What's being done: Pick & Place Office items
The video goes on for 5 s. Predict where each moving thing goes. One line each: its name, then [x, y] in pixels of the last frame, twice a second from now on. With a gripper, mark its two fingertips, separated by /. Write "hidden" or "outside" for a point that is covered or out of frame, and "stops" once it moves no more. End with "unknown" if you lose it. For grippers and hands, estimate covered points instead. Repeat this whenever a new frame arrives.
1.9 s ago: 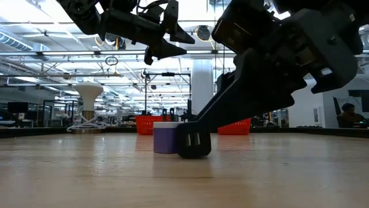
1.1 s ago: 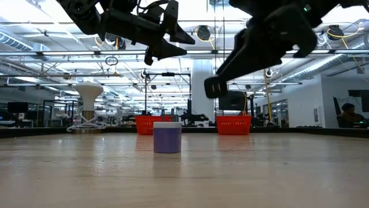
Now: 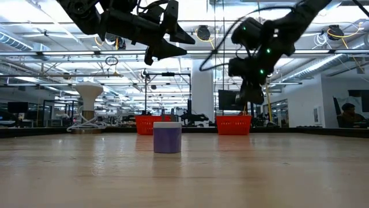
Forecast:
black plug adapter: [241, 99] [241, 113] [241, 113] [241, 113] [240, 113] hidden hidden hidden hidden hidden hidden
robot's right gripper: [240, 104]/[241, 97] [241, 117]/[239, 109] [242, 118]/[239, 109] [241, 115]/[238, 107] [241, 116]/[237, 108] [244, 123]/[238, 111] [241, 116]/[235, 103] [228, 91]/[231, 78] [212, 73]/[220, 72] [213, 37]/[208, 54] outside

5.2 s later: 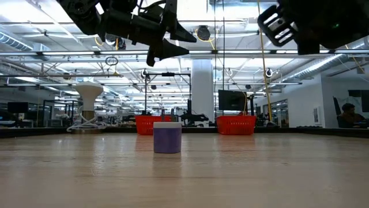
purple container with white lid: [167, 138] [167, 138] [167, 138] [167, 138] [169, 138] [170, 138] [170, 138] [174, 138] [177, 138] [198, 117] [223, 44]
robot's left gripper: [189, 50]/[195, 40] [151, 48]/[153, 39] [150, 40]/[151, 21] [161, 75]/[154, 61] [172, 116]/[166, 116] [177, 118]/[171, 117] [170, 120]/[163, 118] [171, 145]/[165, 149] [189, 143]/[187, 147] [205, 129]/[208, 126] [233, 58]/[226, 32]
robot's right gripper: outside outside outside/[281, 19] [308, 6]/[282, 24] [308, 10]/[282, 27] [307, 13]/[281, 30] [307, 15]/[281, 32] [307, 15]/[281, 32] [307, 15]/[281, 32] [278, 48]/[264, 61] [268, 53]/[249, 55]

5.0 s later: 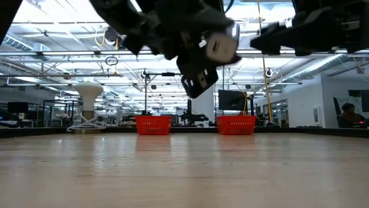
purple container with white lid: [223, 44] [227, 51] [231, 59] [225, 98] [224, 86] [216, 85] [212, 87] [216, 86] [220, 86] [218, 85] [212, 84]
robot's left gripper: [233, 58]/[226, 32] [217, 30]/outside [238, 66]/[234, 46] [227, 104]/[228, 105] [224, 85]/[228, 90] [216, 86]/[221, 91] [209, 93]/[214, 98] [213, 94]/[217, 100] [225, 88]/[229, 92] [215, 83]/[220, 88] [210, 81]/[216, 86]
robot's right gripper: [268, 53]/[249, 55] [243, 46]/[222, 43] [233, 32]/[212, 31] [244, 67]/[229, 70] [224, 78]/[228, 79] [217, 90]/[222, 92] [211, 86]/[218, 88] [207, 94]/[213, 97] [206, 93]/[210, 96] [209, 94]/[213, 96] [211, 97]/[216, 99]

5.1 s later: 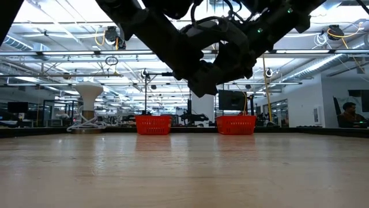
purple container with white lid: [211, 84] [212, 90] [219, 89] [231, 83] [238, 78] [229, 92] [225, 106] hidden hidden hidden hidden
robot's left gripper: [210, 80]/[217, 86] [213, 81]/[222, 87] [217, 80]/[228, 85] [223, 68]/[234, 67] [203, 71]/[210, 67] [171, 36]/[175, 27] [170, 40]/[173, 29] stops
robot's right gripper: [212, 97]/[216, 100] [213, 99]/[216, 100] [218, 97]/[220, 98] [229, 84]/[231, 85] [236, 78]/[239, 80] [226, 90]/[229, 93] [225, 111]/[228, 113] [222, 112]/[226, 114] [226, 119]/[229, 120] [229, 126]/[233, 128] [228, 123]/[234, 126]

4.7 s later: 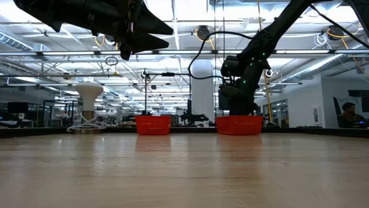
robot's left gripper: [169, 43]/[173, 31] [169, 43]/[173, 31] [136, 9]/outside [99, 13]/[95, 4] [96, 36]/[91, 27] [87, 41]/[81, 30] [87, 46]/[80, 34] [87, 46]/[80, 35] [87, 46]/[80, 34] [86, 50]/[79, 39] [86, 50]/[79, 39]
robot's right gripper: [230, 128]/[233, 129] [228, 110]/[236, 115] [251, 53]/[255, 60] [284, 44]/[287, 55] [282, 54]/[282, 68] [289, 35]/[277, 53] [316, 24]/[296, 39] [317, 32]/[297, 45] [324, 46]/[299, 58] [324, 67]/[299, 73] [324, 67]/[299, 75]

